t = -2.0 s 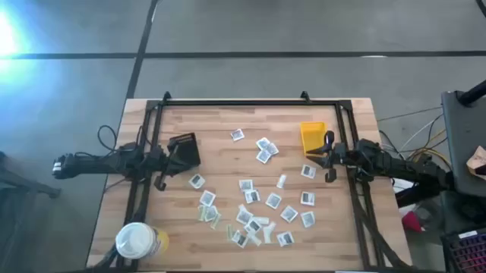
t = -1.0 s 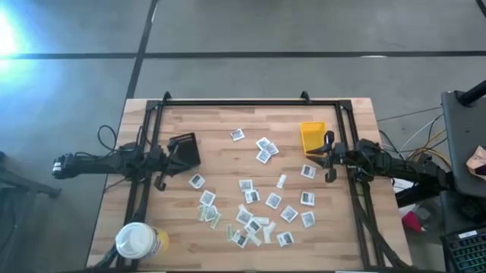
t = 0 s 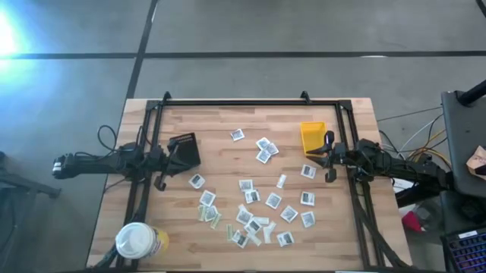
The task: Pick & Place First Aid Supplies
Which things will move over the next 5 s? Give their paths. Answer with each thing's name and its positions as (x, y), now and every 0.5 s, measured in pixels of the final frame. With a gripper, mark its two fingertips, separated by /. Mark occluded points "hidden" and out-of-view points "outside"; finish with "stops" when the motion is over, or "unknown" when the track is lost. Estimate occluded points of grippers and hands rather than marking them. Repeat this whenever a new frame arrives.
robot's left gripper: (194, 169)/(194, 170) (194, 169)/(194, 170) (194, 169)/(194, 170) (195, 168)/(195, 168) (195, 165)/(195, 166) (196, 158)/(196, 158) stops
robot's right gripper: (306, 157)/(306, 154) (306, 157)/(306, 153) (306, 157)/(306, 154) (307, 155)/(307, 152) (315, 148)/(313, 142) (315, 150)/(315, 144) (310, 180)/(311, 176) (313, 190)/(315, 185) (313, 203)/(315, 198) (311, 211)/(311, 206) (308, 212)/(308, 208)

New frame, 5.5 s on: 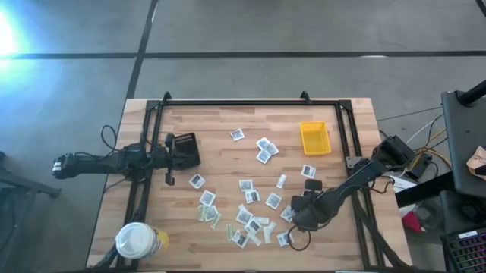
square white wipe packet: (308, 199) (308, 199) hidden hidden hidden (308, 171) hidden hidden hidden hidden hidden
robot's left gripper: (197, 160)/(197, 160) (197, 160)/(197, 160) (197, 160)/(197, 161) (197, 160)/(197, 161) (197, 160)/(197, 161) (197, 160)/(197, 161) (197, 160)/(197, 161) (197, 160)/(197, 161) (197, 160)/(197, 160) (196, 153)/(197, 157) (194, 147)/(195, 154)
robot's right gripper: (305, 208)/(305, 201) (306, 206)/(306, 200) (306, 201)/(306, 199) (304, 199)/(304, 199) (301, 188)/(301, 188) (308, 144)/(308, 144) (316, 133)/(316, 133) (313, 139)/(313, 139) (312, 142)/(313, 141) (308, 137)/(312, 134) (305, 140)/(308, 137)

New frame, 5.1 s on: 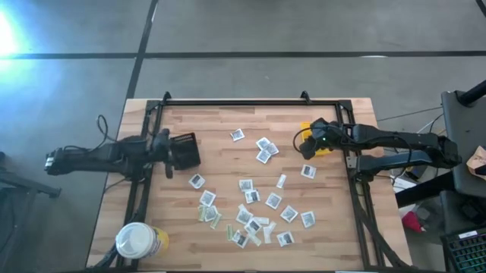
robot's left gripper: (195, 151)/(196, 157) (198, 175)/(199, 181) (196, 196)/(200, 200) (199, 208)/(203, 211) (199, 215)/(205, 218) (198, 216)/(203, 219) (198, 215)/(204, 217) (201, 214)/(205, 215) (204, 214)/(204, 215) (204, 215)/(204, 215) (195, 194)/(195, 194)
robot's right gripper: (305, 140)/(308, 138) (305, 140)/(308, 138) (306, 140)/(308, 138) (305, 140)/(308, 138) (306, 140)/(308, 138) (306, 140)/(308, 138) (305, 140)/(308, 138) (306, 140)/(308, 138) (305, 140)/(308, 138) (304, 143)/(306, 141) (302, 150)/(304, 148)

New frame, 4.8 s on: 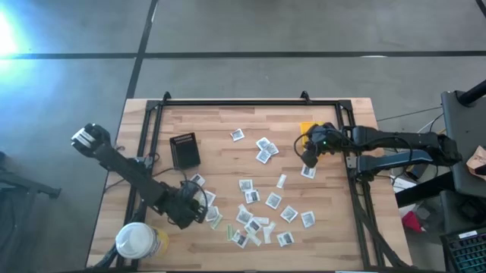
robot's left gripper: (200, 205)/(200, 205) (190, 175)/(190, 175) (179, 159)/(179, 159) (180, 153)/(180, 153) (183, 152)/(183, 152) (183, 152)/(183, 152) (182, 151)/(185, 153) (186, 144)/(190, 147) (190, 137)/(194, 142) (197, 145)/(200, 149) (208, 147)/(210, 153)
robot's right gripper: (303, 147)/(305, 145) (300, 154)/(302, 152) (292, 155)/(293, 153) (284, 150)/(285, 148) (276, 154)/(277, 152) (275, 155)/(276, 152) (275, 155)/(276, 152) (274, 152)/(275, 149) (274, 137)/(277, 133) (275, 123)/(278, 119) (274, 125)/(278, 121)

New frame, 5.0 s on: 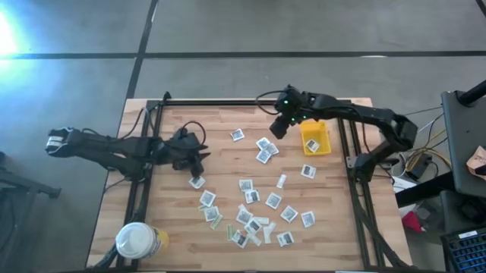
square white wipe packet: (264, 143) (264, 143) (264, 143) (264, 143) (264, 143) (264, 144) (266, 144) (268, 140) (278, 130) (296, 122) (308, 125)
robot's right gripper: (274, 125)/(278, 121) (270, 135)/(274, 131) (267, 143)/(270, 139) (265, 142)/(268, 138) (265, 144)/(268, 141) (266, 146)/(270, 143) (269, 144)/(269, 144) (270, 139)/(270, 139) (282, 127)/(282, 127) (300, 118)/(300, 118) (312, 125)/(312, 125)

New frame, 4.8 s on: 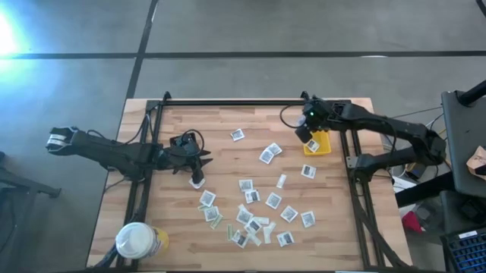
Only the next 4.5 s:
square white wipe packet: (304, 122) (312, 131) (313, 138) stops
robot's left gripper: (210, 153)/(212, 158) (210, 153)/(212, 158) (211, 152)/(214, 158) (212, 153)/(214, 159) (212, 164)/(213, 170) (214, 187)/(216, 191) (212, 208)/(216, 211) (212, 220)/(216, 222) stops
robot's right gripper: (308, 122)/(308, 122) (318, 130)/(318, 130) (319, 139)/(319, 139) (315, 138)/(319, 136) (313, 133)/(317, 130) stops

